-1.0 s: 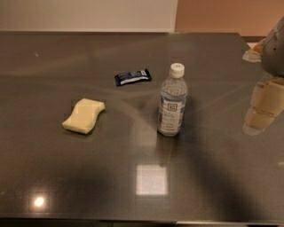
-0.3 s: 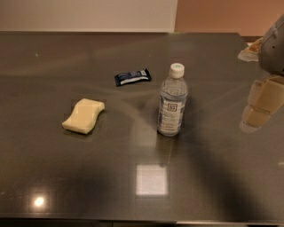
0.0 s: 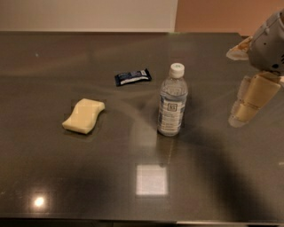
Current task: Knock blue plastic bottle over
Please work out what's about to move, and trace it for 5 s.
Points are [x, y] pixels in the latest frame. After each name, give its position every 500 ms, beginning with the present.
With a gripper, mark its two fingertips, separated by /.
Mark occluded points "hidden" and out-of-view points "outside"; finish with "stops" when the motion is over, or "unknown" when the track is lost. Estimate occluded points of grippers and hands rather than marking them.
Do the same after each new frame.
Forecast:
clear plastic water bottle: [172, 103] [172, 103] [172, 103] [172, 103] [172, 103] [172, 103] [172, 104] [182, 99] [192, 94] [204, 100] [207, 105]
robot gripper: [234, 124]/[228, 55] [213, 123]/[207, 59] [199, 124]/[194, 62] [190, 126]/[185, 64] [181, 128]/[176, 66] [175, 118]/[175, 72] [169, 108]/[173, 79] [177, 104]/[179, 76] [185, 99]/[185, 72] [198, 104]/[195, 77] [199, 110]/[195, 83]

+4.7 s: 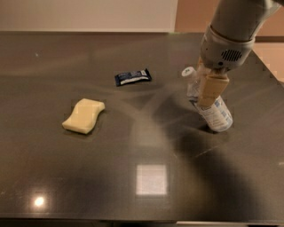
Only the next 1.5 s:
clear plastic water bottle: [208, 102] [206, 107] [204, 111] [195, 126]
robot gripper: [202, 106]/[198, 79] [198, 112]/[193, 84] [193, 117]/[189, 90] [193, 131]/[178, 87]

